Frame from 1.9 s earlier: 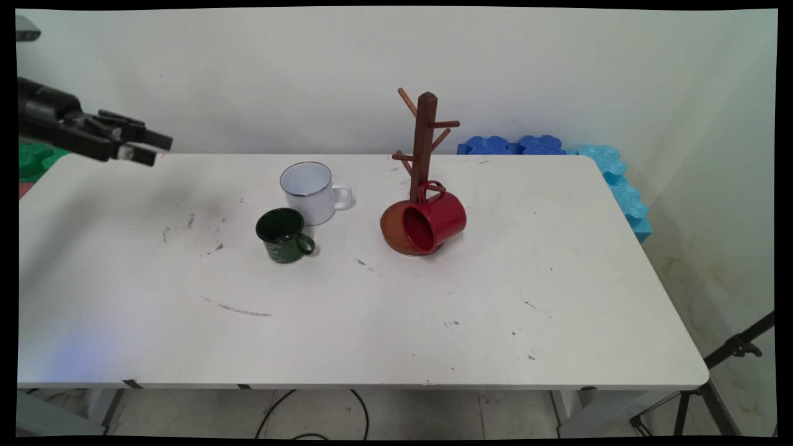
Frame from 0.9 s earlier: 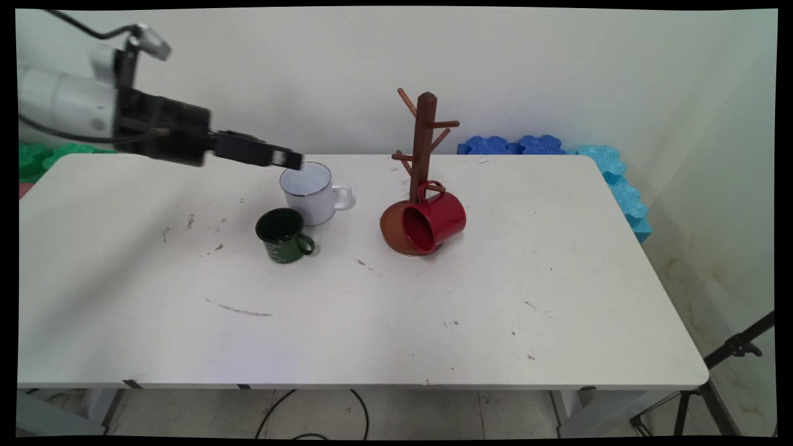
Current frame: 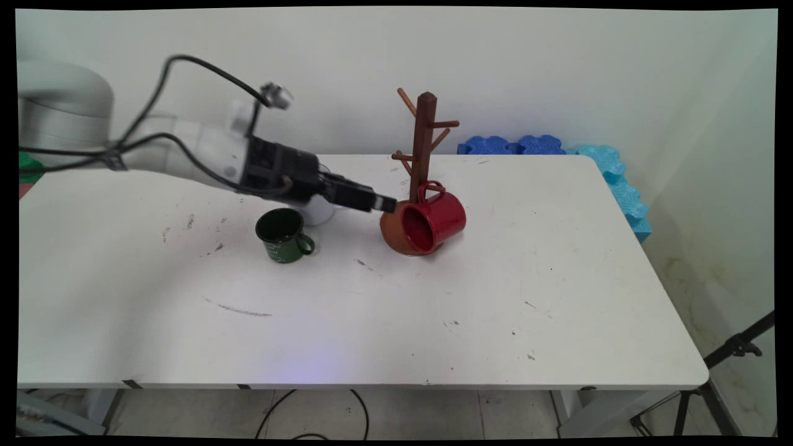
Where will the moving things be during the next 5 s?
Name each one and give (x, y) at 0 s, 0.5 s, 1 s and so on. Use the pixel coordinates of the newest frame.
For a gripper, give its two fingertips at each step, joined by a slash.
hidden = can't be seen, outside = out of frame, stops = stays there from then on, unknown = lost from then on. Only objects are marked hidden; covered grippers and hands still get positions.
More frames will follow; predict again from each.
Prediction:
black robot gripper: (395, 206)/(387, 201) (420, 228)/(407, 218) (434, 235)/(418, 222) (436, 237)/(419, 221) (438, 239)/(421, 220) (440, 240)/(423, 219) (440, 243)/(424, 219) (445, 244)/(427, 220) (453, 244)/(433, 221) (462, 242)/(442, 220) (462, 238)/(448, 222)

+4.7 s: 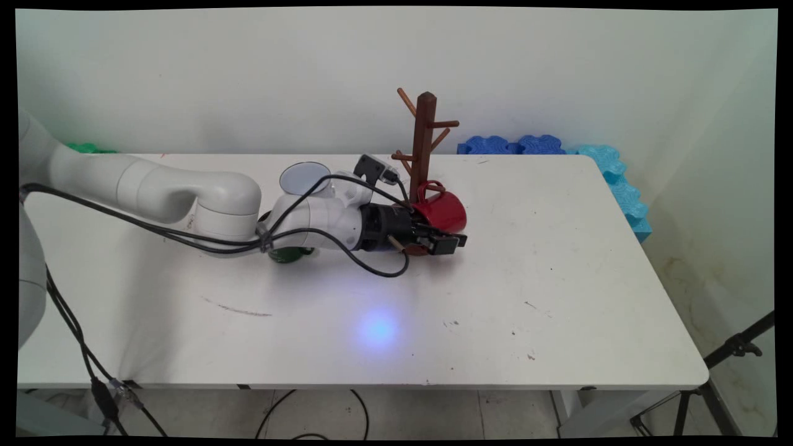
red mug: (436, 221) (441, 219) (445, 216) (450, 214) (455, 212) (450, 209) (435, 202) (402, 191) (370, 187) (363, 203) (332, 196)
black robot gripper: (465, 240)/(445, 219) (461, 237)/(449, 224) (459, 234)/(454, 228) (465, 231)/(460, 225) (470, 230)/(465, 224) (465, 227)/(460, 220) (448, 219)/(444, 213) (413, 209)/(411, 203) (378, 206)/(376, 200) (365, 229)/(364, 223) (324, 226)/(325, 221)

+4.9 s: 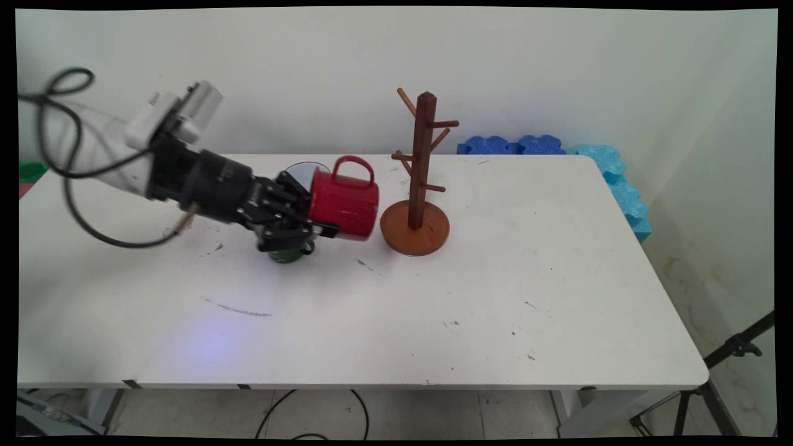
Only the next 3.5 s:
red mug: (343, 202) (302, 182) (256, 185) (236, 196) (232, 215) (239, 235) (252, 255) (274, 270)
black robot gripper: (337, 232)/(337, 225) (289, 213)/(290, 208) (239, 213)/(242, 208) (218, 222)/(222, 217) (216, 240)/(220, 235) (223, 260)/(227, 255) (238, 281)/(241, 276) (265, 295)/(267, 290)

